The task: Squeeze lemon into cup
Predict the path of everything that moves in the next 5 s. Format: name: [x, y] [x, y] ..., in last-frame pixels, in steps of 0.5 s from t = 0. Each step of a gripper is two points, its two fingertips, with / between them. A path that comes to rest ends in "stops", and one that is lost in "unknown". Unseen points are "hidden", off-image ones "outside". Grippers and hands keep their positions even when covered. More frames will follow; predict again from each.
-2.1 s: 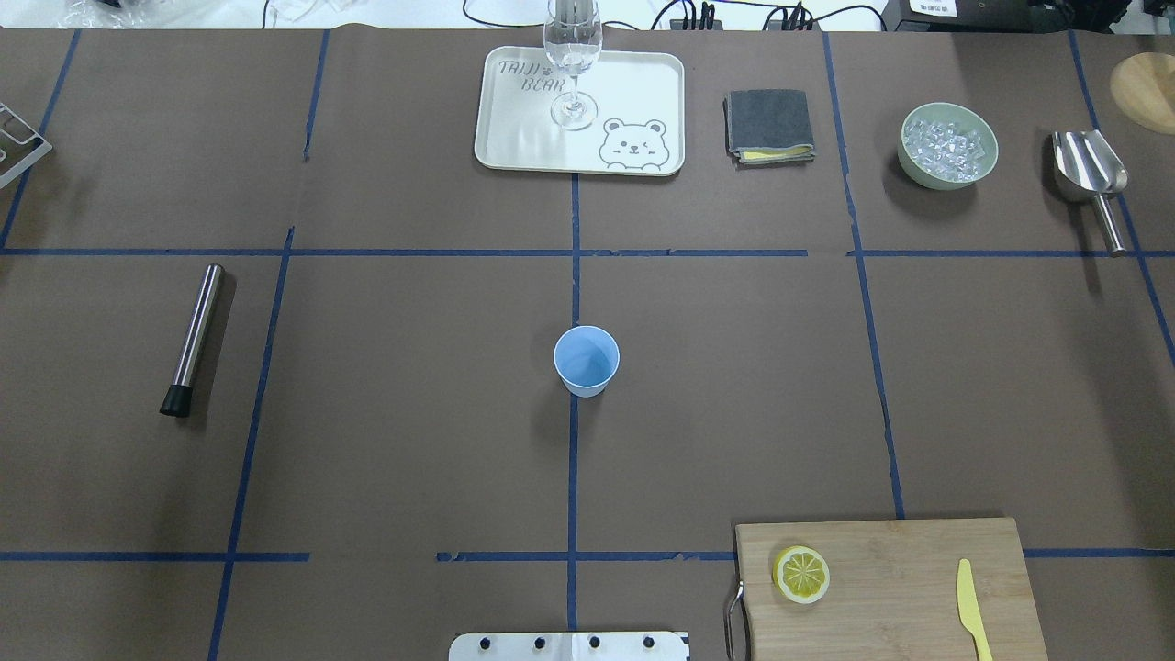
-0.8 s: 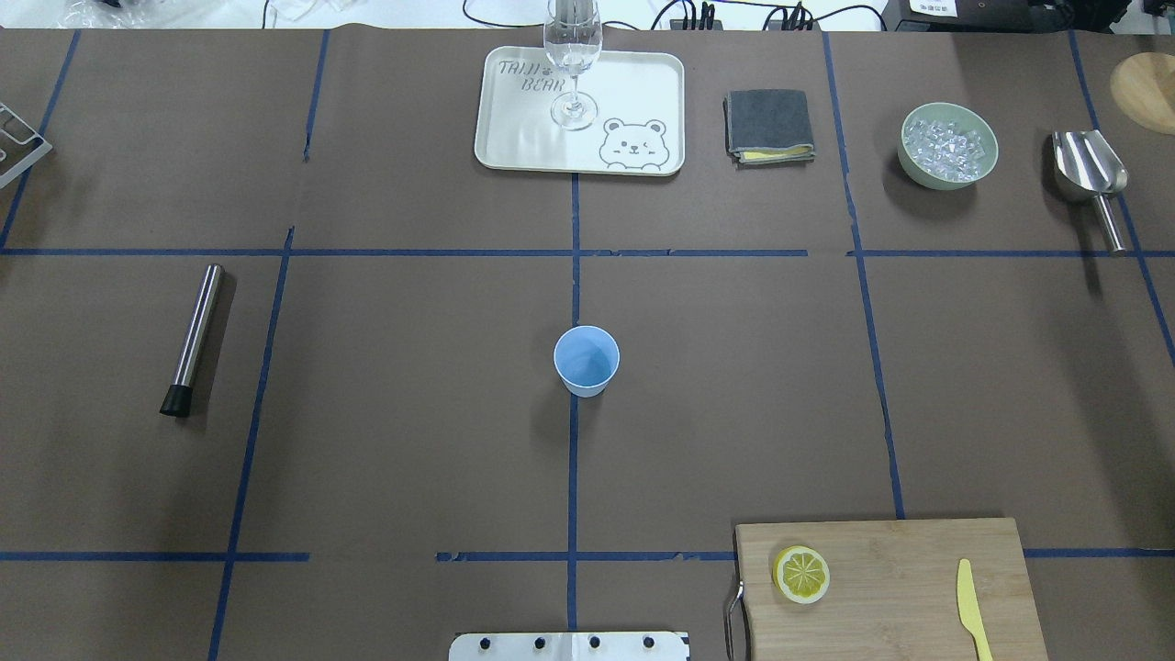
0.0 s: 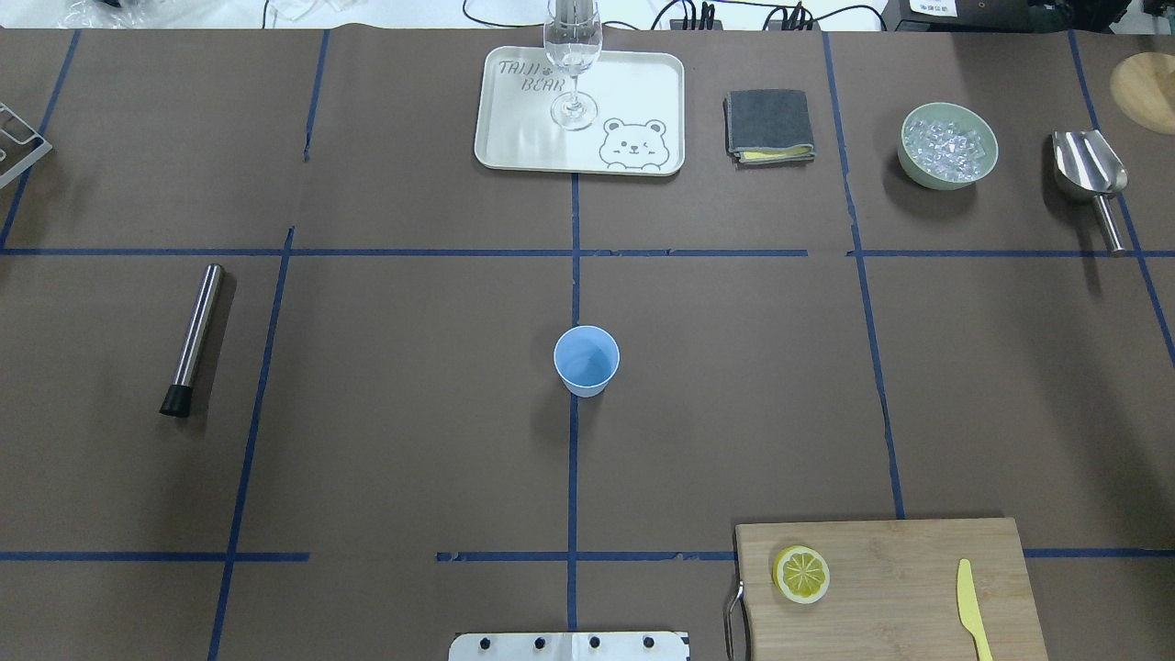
robot's right gripper: outside [1083, 275]/[1146, 253] [931, 358]/[997, 334] [840, 438]/[910, 415] [800, 495]/[872, 472] [775, 566]/[847, 538] [776, 590]/[846, 562] [774, 590]/[845, 562] [777, 576]/[847, 550] stops

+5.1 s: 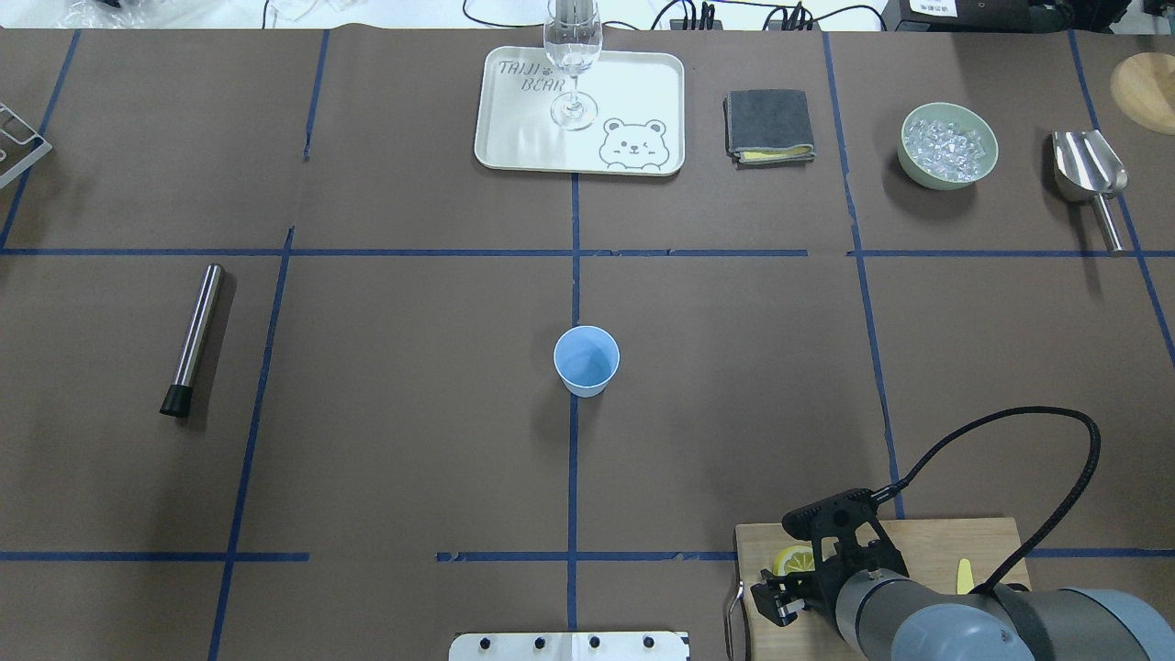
lemon slice: [802, 575] [802, 575] [802, 575] [802, 574] [803, 570] [804, 559] [803, 540] [736, 470] [652, 393] [608, 360] [596, 363]
robot's right gripper: [770, 576]/[839, 550] [766, 573]/[825, 552] [767, 572]/[824, 551] [771, 569]/[822, 551] [775, 565]/[821, 549] [778, 562]/[826, 546] [776, 531]/[825, 517] [703, 458]/[756, 447] [622, 386]/[675, 378] [566, 335]/[616, 329] [563, 332]/[611, 327]

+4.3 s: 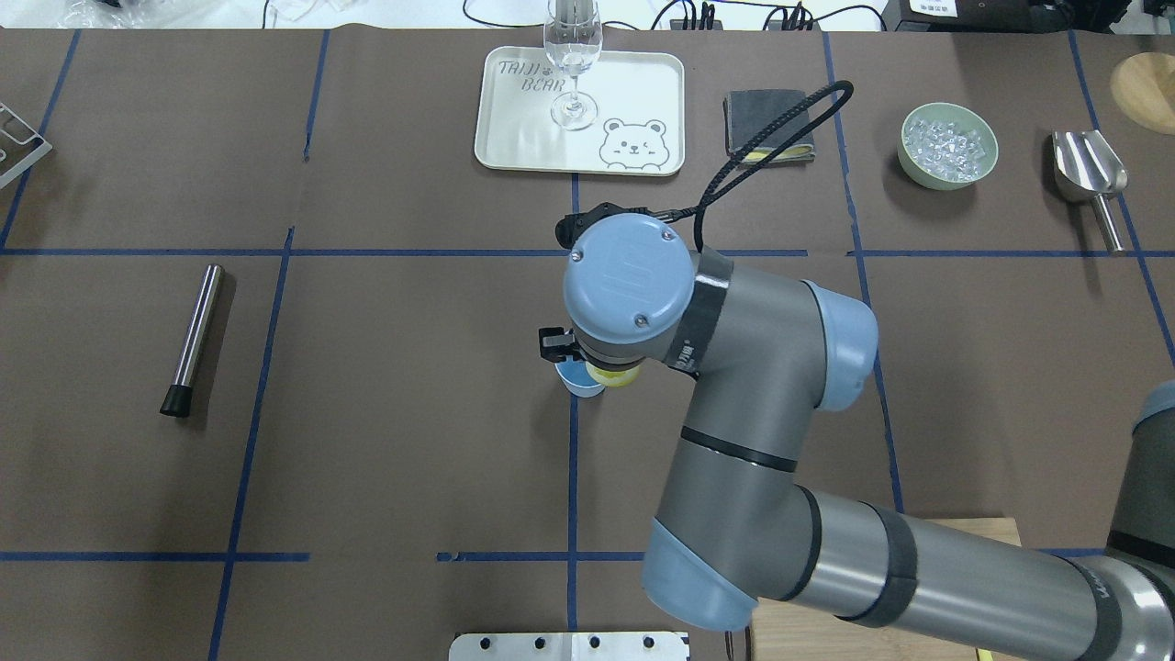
lemon slice: [613, 358] [602, 362] [590, 365] [579, 369] [587, 365] stops
robot's left gripper: outside outside outside outside outside outside outside outside outside/[15, 235] [111, 264]/[161, 261] [169, 279]/[217, 279]
robot's right gripper: [586, 352]/[638, 346] [561, 331]/[610, 326] [563, 333]/[612, 328] [559, 335]/[618, 328] [570, 312]/[644, 299] [739, 202]/[808, 176] [988, 154]/[1054, 126] outside outside outside outside

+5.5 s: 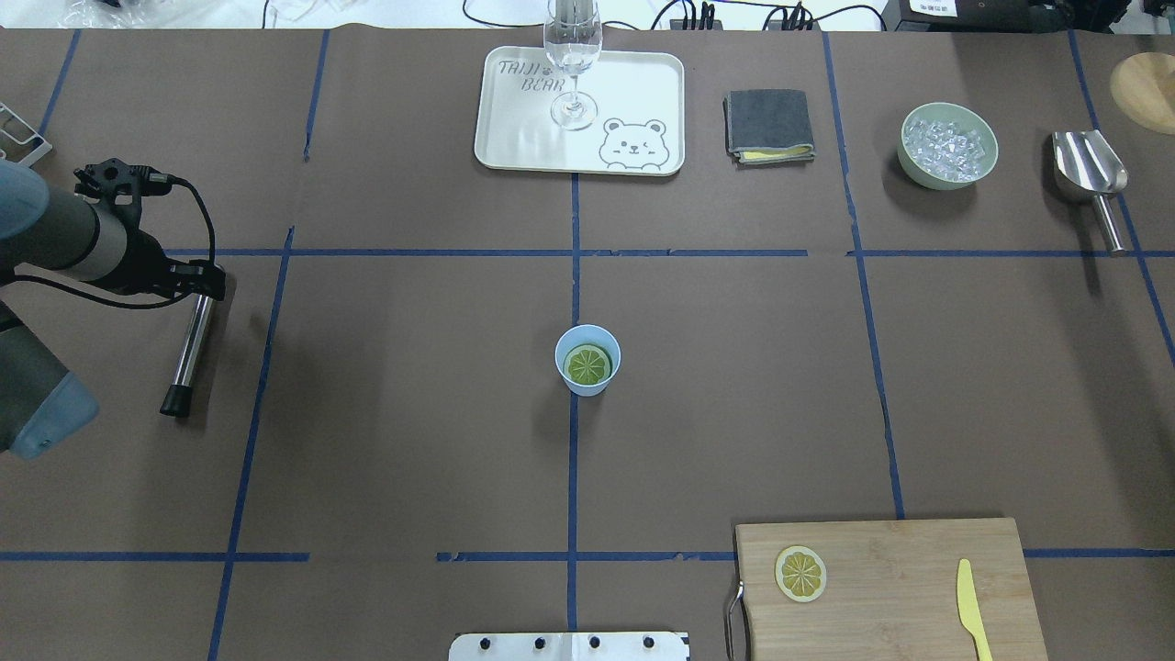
steel muddler with black tip: [193, 340] [193, 340] [193, 340] [195, 340] [229, 282] [264, 224] [307, 192] [420, 182] [542, 224] [593, 269] [607, 308]
robot's left gripper: [180, 292]/[225, 294] [186, 299]/[227, 302] [196, 306]/[234, 309] [207, 307]/[225, 309] [237, 255]/[255, 260] [282, 178]/[300, 186] [299, 110]/[318, 122] [398, 100]/[414, 118] [557, 189]/[568, 215] [618, 252]/[625, 280] [616, 290]/[623, 317]

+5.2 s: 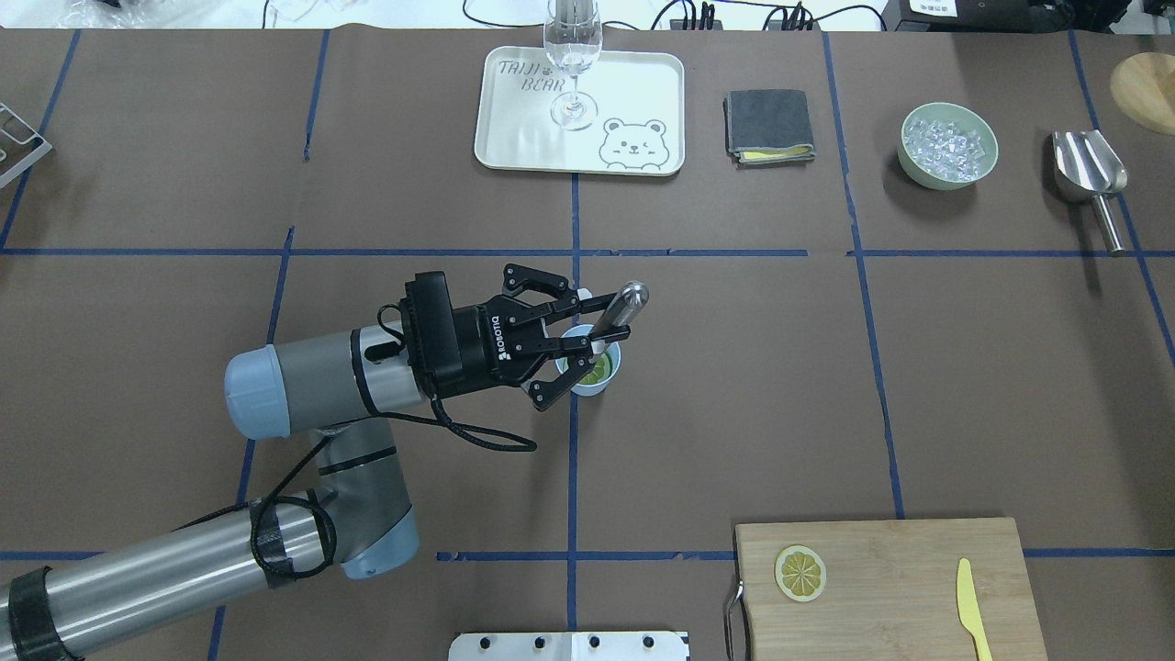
steel muddler with black tip: [610, 327] [611, 332] [610, 338] [611, 341] [613, 325] [606, 279] [535, 249] [464, 218] [368, 216] [292, 250] [238, 289]
robot's left gripper: [621, 299]/[629, 326] [626, 306]/[635, 331] [621, 312]/[631, 336] [622, 318]/[632, 341] [627, 301]/[638, 325] [620, 242]/[632, 265] [585, 194]/[599, 213] [486, 173]/[504, 185] [371, 174]/[391, 182] [263, 222]/[285, 227] [202, 270]/[225, 271]

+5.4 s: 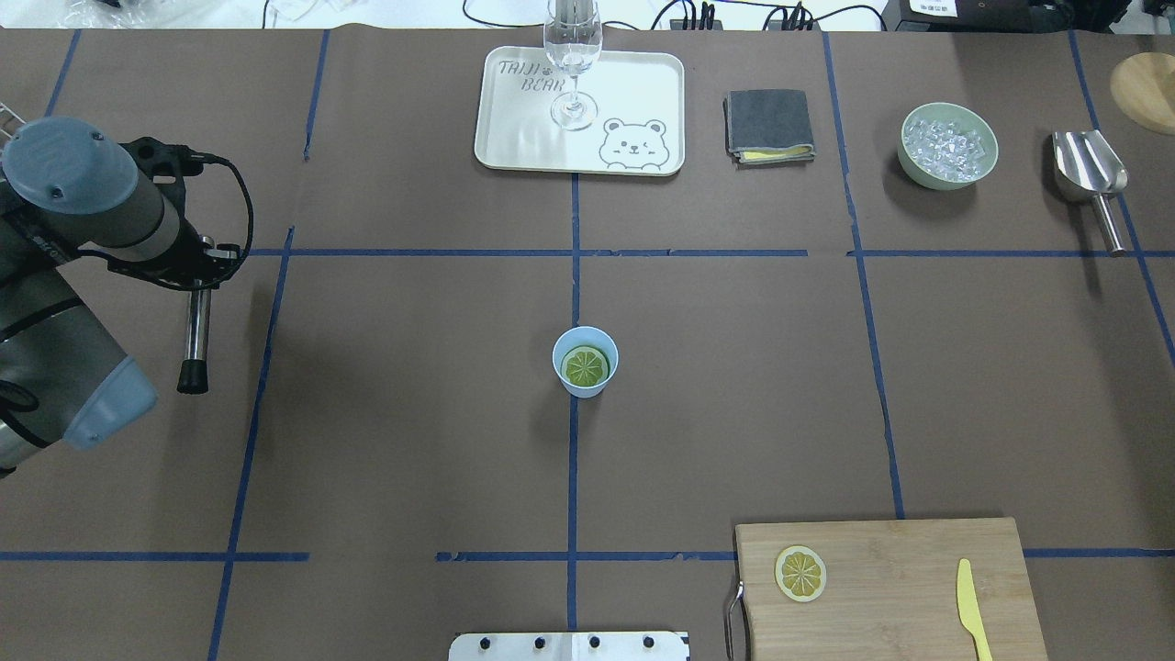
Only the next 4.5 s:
steel muddler with black tip: [198, 318] [228, 338] [223, 350] [198, 360] stops
robot's left gripper: [196, 283]/[219, 283] [231, 307]/[252, 308] [230, 317]/[251, 320] [209, 327]/[230, 331] [192, 318]/[234, 327] [152, 269]/[212, 278] [31, 206]/[105, 210] outside outside outside

